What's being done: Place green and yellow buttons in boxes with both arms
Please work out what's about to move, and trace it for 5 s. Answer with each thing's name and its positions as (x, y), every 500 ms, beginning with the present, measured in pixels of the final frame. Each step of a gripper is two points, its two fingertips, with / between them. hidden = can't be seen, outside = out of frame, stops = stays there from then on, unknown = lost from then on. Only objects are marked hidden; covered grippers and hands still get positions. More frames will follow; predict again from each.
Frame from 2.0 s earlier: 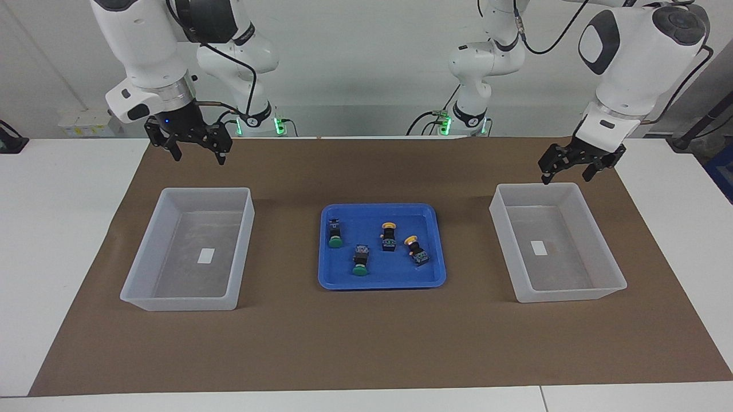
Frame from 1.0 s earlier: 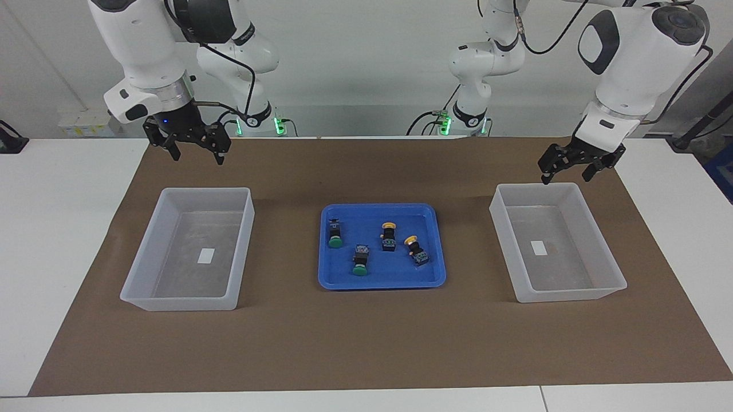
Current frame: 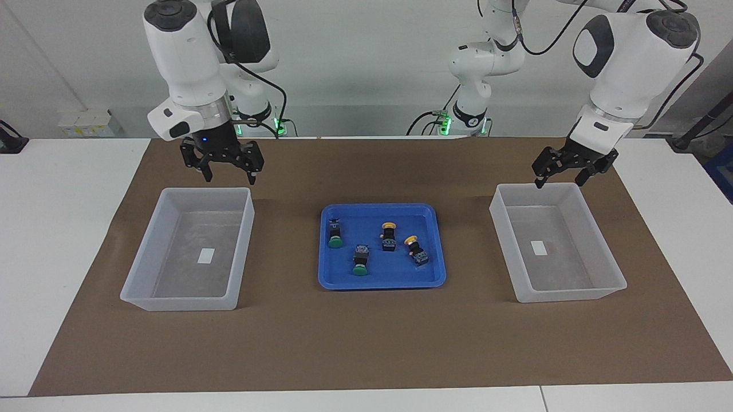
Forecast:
green push button: (334, 233) (334, 233) (334, 233) (334, 233) (335, 233) (335, 233) (339, 233) (283, 232) (213, 240) (191, 255) (185, 276)
yellow push button: (417, 250) (417, 250) (417, 250) (417, 250) (417, 250) (417, 250) (417, 250) (417, 250) (417, 251) (420, 254) (443, 256)
robot's left gripper: (541, 185)/(578, 183) (514, 189)/(552, 188) (459, 202)/(494, 200) (435, 217)/(468, 214) (435, 218)/(468, 215) (426, 224)/(457, 221) (402, 246)/(430, 241) (401, 252)/(428, 245) (407, 255)/(420, 251) (412, 256)/(422, 254) (450, 256)/(460, 253)
robot's right gripper: (219, 183)/(259, 186) (280, 203)/(317, 205) (317, 221)/(351, 220) (323, 221)/(354, 220) (324, 224)/(351, 222) (329, 226)/(351, 224) (334, 228)/(344, 228) (283, 223)/(294, 225) (208, 230)/(220, 231) (181, 257)/(193, 258) (174, 266)/(196, 268)

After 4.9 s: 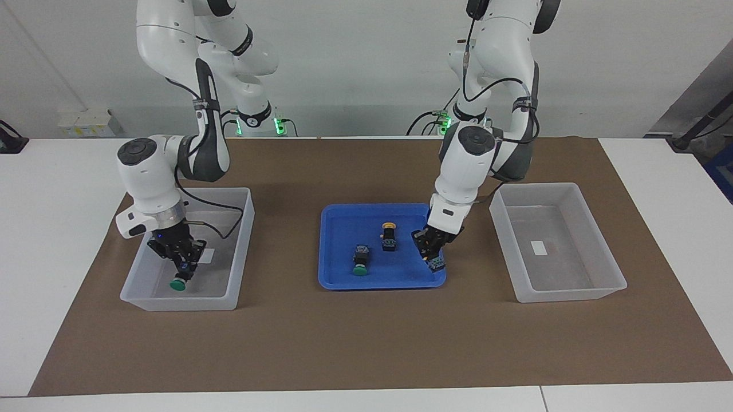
green push button: (182, 276) (197, 279) (204, 280) stops
green push button: (361, 260) (361, 260) (361, 260) (361, 260) (361, 260) (361, 260) (361, 260) (268, 251) (206, 248) (183, 260) (183, 270)
yellow push button: (433, 256) (492, 257) (537, 259) (545, 262) (535, 264) stops
robot's left gripper: (439, 257)/(449, 254) (508, 255)/(520, 252) (544, 259)/(555, 258) (531, 259)/(547, 258) (532, 252)/(558, 252) (500, 249)/(527, 247) (473, 247)/(499, 244) (439, 249)/(463, 246) (396, 245)/(420, 243) (385, 243)/(407, 242) (374, 236)/(396, 236)
robot's right gripper: (178, 266)/(195, 268) (162, 256)/(197, 260) (209, 249)/(245, 255) (277, 268)/(310, 275) (334, 257)/(367, 262) (348, 260)/(377, 263) (350, 262)/(364, 263) (267, 251)/(282, 255) (203, 245)/(217, 250) (179, 256)/(193, 260) (178, 270)/(194, 272)

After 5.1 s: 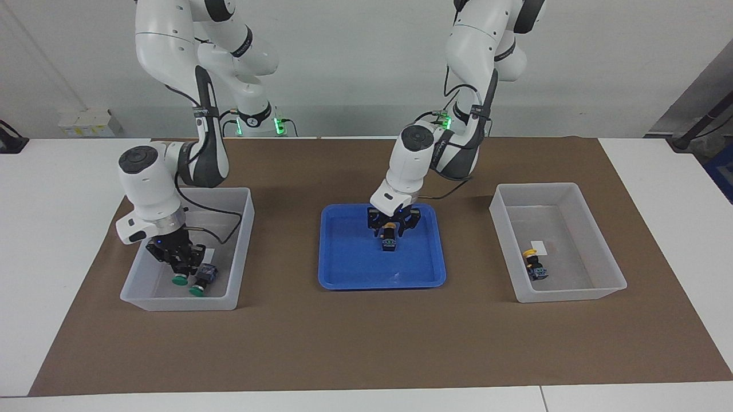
yellow push button: (388, 236) (389, 237) (414, 246) (457, 245) (552, 241) (575, 241) (552, 232) (545, 229) stops
robot's left gripper: (375, 236)/(396, 236) (381, 239)/(394, 239) (405, 244)/(417, 243) (473, 231)/(485, 229) (551, 236)/(563, 234) (569, 238)/(581, 237) (564, 233)/(588, 233) (567, 234)/(592, 233) (563, 217)/(589, 217) (547, 189)/(584, 190) (553, 177)/(593, 177)
robot's right gripper: (177, 270)/(195, 273) (165, 264)/(199, 268) (179, 230)/(214, 235) (173, 187)/(210, 191) (166, 181)/(205, 185) stops

